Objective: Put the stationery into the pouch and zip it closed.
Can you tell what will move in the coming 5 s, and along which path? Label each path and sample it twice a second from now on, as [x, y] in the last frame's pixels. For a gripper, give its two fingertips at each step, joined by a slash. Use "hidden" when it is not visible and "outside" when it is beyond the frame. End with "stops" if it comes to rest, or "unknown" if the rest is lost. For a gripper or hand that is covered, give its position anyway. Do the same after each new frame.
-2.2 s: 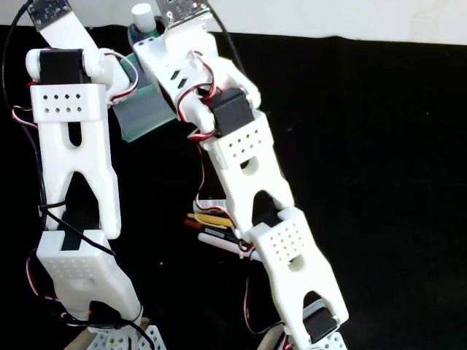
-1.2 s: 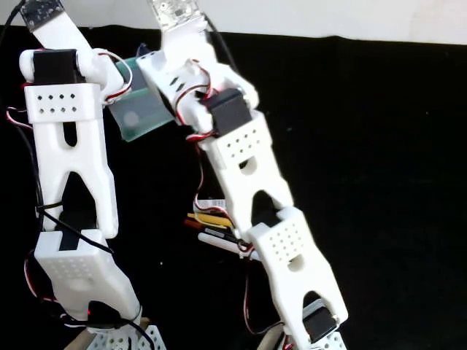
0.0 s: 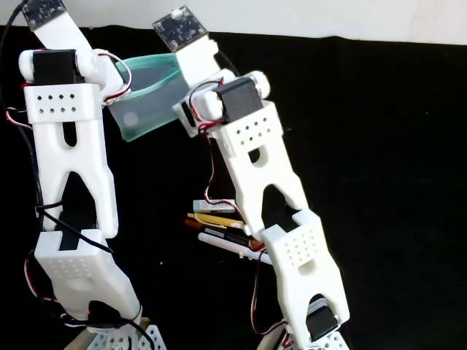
eraser with barcode sleeve: [214, 206] [214, 206] [212, 209] [211, 212] [209, 215] [210, 211] hidden hidden hidden hidden [139, 47]
right gripper: [188, 112]/[215, 101] [202, 147]/[226, 132] [205, 172]/[224, 156] [206, 195]/[218, 178] [207, 218]/[213, 200] [208, 218]/[214, 204] [209, 204]/[216, 192] [215, 142]/[227, 132] [196, 58]/[211, 50] [132, 36]/[147, 26] [125, 47]/[141, 37]

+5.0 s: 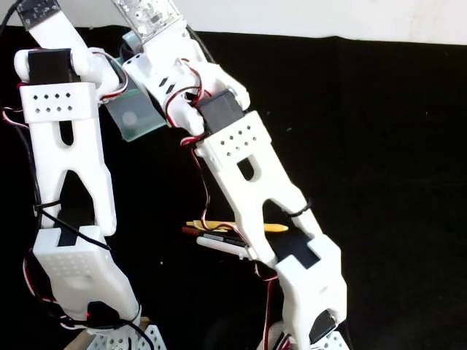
eraser with barcode sleeve: [139, 47] [143, 53] [144, 61] [148, 90] [151, 119] stops
right gripper: [125, 47]/[141, 37] [129, 53]/[147, 43] [133, 60]/[156, 48] [132, 51]/[157, 39] [130, 42]/[158, 31] [162, 78]/[189, 66] [194, 113]/[220, 101] [194, 156]/[216, 141] [199, 191]/[219, 175] [210, 222]/[223, 203] [215, 230]/[223, 213]

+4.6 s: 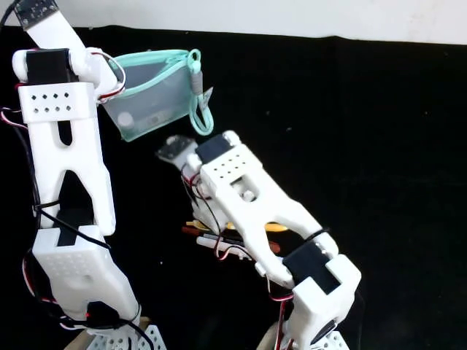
yellow pen: [237, 226] [237, 226] [237, 225] [240, 222] [242, 225] [255, 182] [228, 93] [177, 48] [156, 48] [139, 52] [141, 68]
right gripper: [212, 227]/[223, 209] [215, 230]/[222, 214] [218, 231]/[222, 217] [222, 221]/[225, 214] [225, 222]/[228, 215] [239, 167]/[245, 163] [213, 79]/[223, 74] [154, 28]/[170, 23] [130, 24]/[147, 20] [114, 28]/[131, 24] [127, 59]/[142, 51]

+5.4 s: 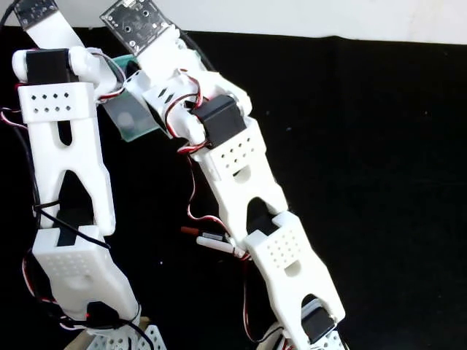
black and brown marker: [231, 239] [231, 239] [231, 239] [231, 239] [231, 239] [231, 239] [231, 239] [231, 239] [232, 235] [243, 224] [257, 187]
white pen: [246, 253] [246, 253] [246, 253] [246, 253] [246, 253] [246, 253] [246, 253] [246, 252] [247, 247] [254, 237] [263, 204]
right gripper: [131, 63]/[154, 52] [144, 51]/[173, 38] [174, 62]/[205, 49] [193, 102]/[219, 86] [209, 155]/[229, 136] [222, 215]/[236, 195] [220, 248]/[226, 226] [219, 250]/[222, 232] [219, 244]/[221, 230] [224, 226]/[229, 215] [236, 180]/[245, 171]

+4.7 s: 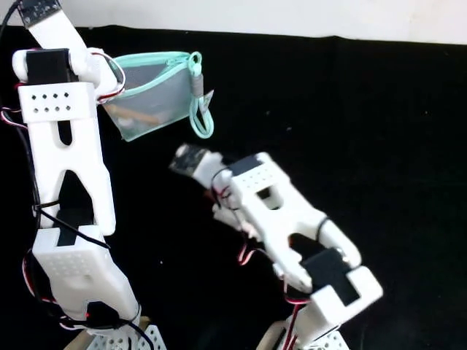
black and brown marker: [250, 218] [261, 167] [259, 76] [206, 34] [155, 31] [134, 52] [146, 83] [149, 108] stops
white pen: [258, 233] [266, 185] [259, 93] [206, 50] [153, 45] [129, 61] [141, 88] [141, 107] [144, 111] stops
right gripper: [227, 217]/[234, 206] [242, 155]/[252, 147] [235, 63]/[251, 56] [173, 8]/[193, 2] [120, 6]/[140, 1] [100, 34]/[120, 27] [123, 56]/[144, 46] [146, 55]/[172, 42] [180, 50]/[209, 38] [199, 76]/[226, 65] [197, 95]/[224, 82]

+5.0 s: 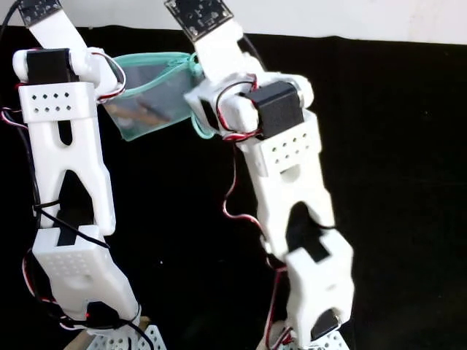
right gripper: [197, 95]/[224, 82] [203, 141]/[226, 124] [207, 177]/[226, 156] [205, 168]/[223, 149] [205, 159]/[225, 143] [204, 141]/[228, 130] [202, 127]/[231, 119] [199, 125]/[229, 119] [198, 122]/[228, 116] [201, 113]/[225, 107] [206, 98]/[222, 94]

